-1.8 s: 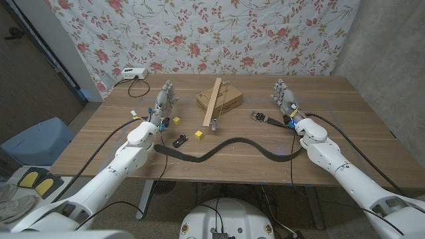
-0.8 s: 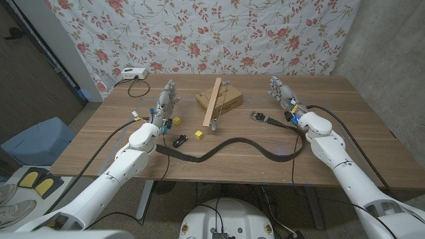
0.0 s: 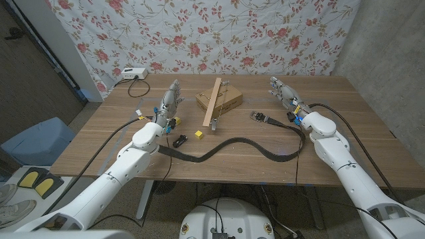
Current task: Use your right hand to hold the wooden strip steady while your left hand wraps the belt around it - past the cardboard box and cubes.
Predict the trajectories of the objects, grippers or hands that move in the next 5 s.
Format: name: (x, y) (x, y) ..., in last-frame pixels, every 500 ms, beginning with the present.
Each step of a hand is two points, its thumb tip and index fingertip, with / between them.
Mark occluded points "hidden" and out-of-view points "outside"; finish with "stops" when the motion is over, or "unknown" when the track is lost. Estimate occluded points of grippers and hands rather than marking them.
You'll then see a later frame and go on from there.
right robot hand: (269, 92)/(272, 78) (267, 89)/(268, 77) (258, 82)/(261, 73) (248, 81)/(251, 71) (240, 86)/(241, 73) (232, 91)/(231, 76) (225, 97)/(222, 80) (220, 104)/(214, 86) (218, 109)/(209, 92) (219, 112)/(206, 97) (220, 115)/(203, 103)

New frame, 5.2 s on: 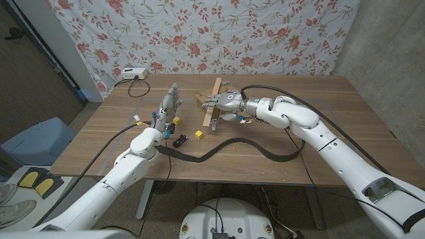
wooden strip hanger with metal clips: (214, 102) (214, 102) (213, 102) (209, 101) (206, 99) (206, 97) (209, 98) (218, 97) (224, 90) (233, 80) (244, 70)
brown cardboard box: (219, 99) (219, 99) (219, 99) (218, 98) (218, 97) (218, 93) (221, 93) (231, 98) stops
left robot hand: (183, 101)/(175, 84) (182, 102)/(174, 84) (181, 103)/(173, 85) (180, 103)/(173, 85) (180, 103)/(172, 85) (180, 103)/(172, 84) (180, 103)/(173, 84) (183, 101)/(175, 83) (185, 101)/(177, 82) (187, 100)/(181, 80) (189, 98)/(184, 79)
right robot hand: (220, 116)/(202, 106) (219, 118)/(202, 111) (217, 120)/(200, 114) (214, 120)/(197, 116) (212, 121)/(195, 118) (213, 121)/(201, 121) (215, 121)/(206, 122) (220, 113)/(210, 112) (226, 96)/(215, 92) (230, 83)/(221, 78) (244, 69)/(238, 64)

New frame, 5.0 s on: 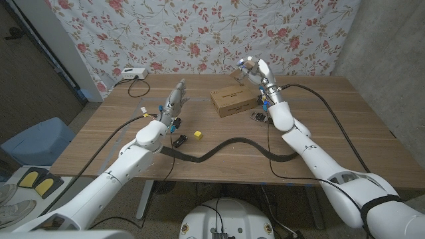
wooden strip hanger with metal clips: (244, 70) (253, 69) (261, 68) (269, 66) (273, 66) (278, 65) (281, 65) (284, 67) (287, 69) (289, 70) (291, 72)
left robot hand: (189, 98)/(184, 79) (199, 99)/(195, 82) (209, 99)/(206, 86) (219, 100)/(216, 89) (220, 108)/(216, 95) (220, 117)/(216, 101) (218, 126)/(215, 108) (217, 133)/(215, 114) (219, 140)/(218, 120) (220, 145)/(220, 125) (221, 148)/(222, 129)
right robot hand: (244, 69)/(238, 64) (257, 66)/(254, 61) (269, 62)/(270, 58) (282, 58)/(287, 55) (289, 59)/(294, 56) (296, 59)/(300, 57) (301, 59)/(306, 57) (305, 61)/(310, 60) (309, 64)/(314, 62) (312, 65)/(317, 64) (314, 67)/(319, 66)

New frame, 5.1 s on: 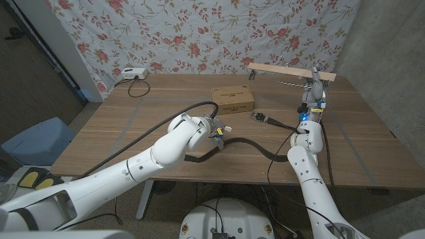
wooden strip hanger with metal clips: (292, 72) (294, 74) (297, 76) (297, 75) (295, 75) (293, 74) (290, 73) (281, 74) (275, 76) (272, 78) (271, 78)
black belt with buckle: (240, 141) (240, 141) (239, 141) (239, 139) (241, 132) (243, 126) (243, 115) (242, 100) (243, 88) (243, 80) (241, 73)
left robot hand: (221, 149)/(223, 129) (220, 150)/(224, 135) (218, 149)/(222, 139) (220, 141)/(222, 134) (224, 124)/(225, 118) (228, 108)/(229, 102) (231, 87)/(230, 82) (233, 68)/(233, 61) (237, 52)/(238, 45) (241, 37)/(242, 30) (243, 23)/(245, 16)
right robot hand: (314, 68)/(319, 66) (317, 70)/(322, 69) (321, 73)/(326, 71) (321, 73)/(326, 71) (319, 71)/(324, 69) (318, 70)/(322, 68) (314, 68)/(318, 67) (307, 67)/(311, 66) (301, 66)/(306, 65) (297, 66)/(302, 64) (296, 66)/(301, 64)

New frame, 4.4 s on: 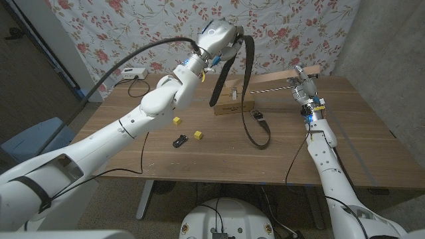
wooden strip hanger with metal clips: (272, 78) (271, 78) (270, 78) (272, 76) (265, 77) (256, 80) (254, 76) (263, 59) (273, 43) (277, 36) (281, 32)
black belt with buckle: (244, 82) (241, 75) (238, 68) (243, 60) (247, 58) (245, 58) (247, 59) (246, 63) (243, 70) (242, 71) (246, 67)
left robot hand: (241, 40)/(242, 33) (243, 26)/(244, 19) (244, 12)/(246, 5) (256, 7)/(258, 1) (258, 2)/(259, 0) (250, 0)/(252, 0) (248, 0)/(249, 0) (243, 7)/(245, 2) (239, 20)/(241, 13) (239, 35)/(240, 28) (239, 46)/(242, 39)
right robot hand: (297, 66)/(302, 64) (296, 66)/(301, 64) (296, 66)/(301, 64) (296, 66)/(301, 64) (288, 65)/(294, 63) (281, 64)/(286, 62) (280, 61)/(285, 58) (293, 51)/(296, 50) (305, 44)/(301, 43) (308, 42)/(304, 41) (311, 40)/(307, 40)

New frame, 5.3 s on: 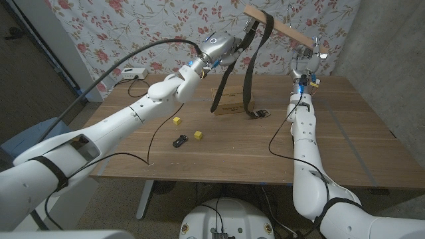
wooden strip hanger with metal clips: (285, 31) (293, 33) (294, 35) (296, 38) (296, 42) (292, 49) (287, 56) (284, 60) (282, 62) (279, 64) (280, 59)
black belt with buckle: (248, 64) (253, 66) (258, 72) (263, 78) (267, 83) (270, 79) (269, 64) (268, 54) (265, 48) (262, 43) (260, 39)
left robot hand: (240, 52)/(242, 44) (242, 60)/(244, 52) (251, 70)/(253, 61) (260, 81)/(261, 70) (269, 86)/(270, 74) (278, 65)/(279, 54) (277, 33)/(277, 22) (272, 13)/(274, 4) (270, 2)/(270, 0) (262, 0)/(264, 0) (255, 0)/(256, 0)
right robot hand: (315, 39)/(311, 39) (323, 40)/(318, 40) (324, 41)/(322, 40) (325, 42)/(326, 40) (325, 43)/(329, 41) (320, 46)/(324, 44) (314, 52)/(319, 49) (311, 53)/(315, 51) (307, 55)/(312, 52) (305, 56)/(309, 54) (305, 52)/(310, 50)

